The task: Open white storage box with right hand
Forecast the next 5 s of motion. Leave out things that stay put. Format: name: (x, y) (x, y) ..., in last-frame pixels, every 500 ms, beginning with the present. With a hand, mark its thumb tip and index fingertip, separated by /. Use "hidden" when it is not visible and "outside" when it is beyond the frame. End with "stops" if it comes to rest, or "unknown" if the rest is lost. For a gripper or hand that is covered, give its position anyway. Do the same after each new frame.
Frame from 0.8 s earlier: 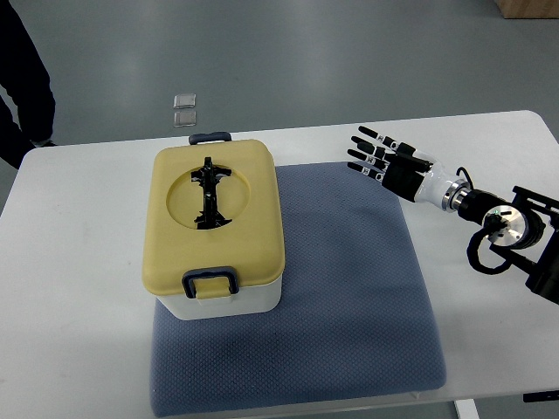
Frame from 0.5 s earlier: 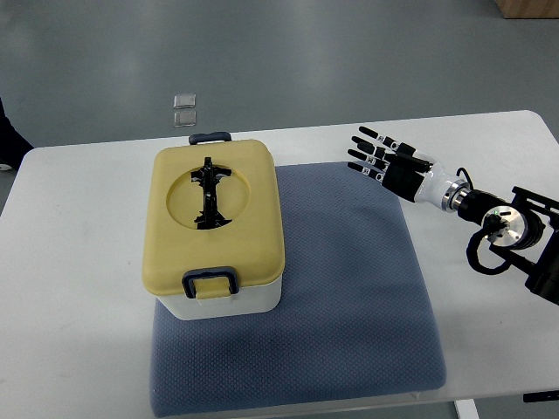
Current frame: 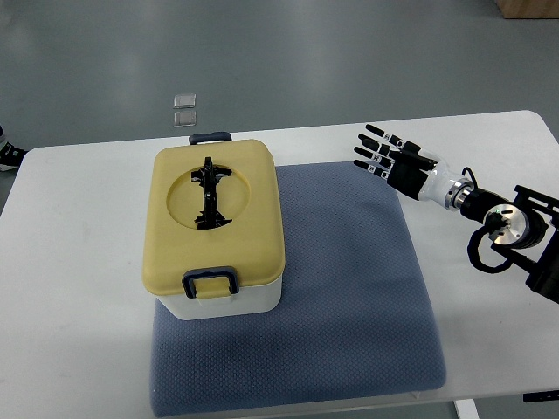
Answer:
yellow box lid with black handle: (214, 215) (214, 215) (214, 215) (214, 215) (214, 215) (214, 215) (214, 215) (213, 214) (197, 199) (233, 141) (354, 119)
right robot hand: (364, 143)/(366, 127) (371, 147)/(365, 118) (362, 140)/(347, 86) (319, 139)/(272, 68) (268, 166)/(182, 123) (238, 185)/(148, 171) (230, 191)/(168, 188) (218, 193)/(189, 202) (211, 164)/(189, 169) (258, 93)/(233, 87) (375, 78)/(356, 72)

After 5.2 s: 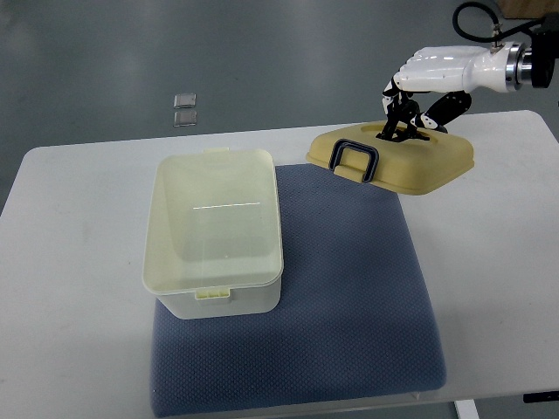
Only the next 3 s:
yellow box lid with black handle: (392, 157) (381, 205) (364, 225) stops
right robot hand: (415, 121)/(398, 117) (409, 177)/(389, 177) (384, 207)/(328, 181) (382, 196)/(319, 157) (368, 172)/(323, 136) (351, 144)/(330, 117) (337, 122)/(335, 102)

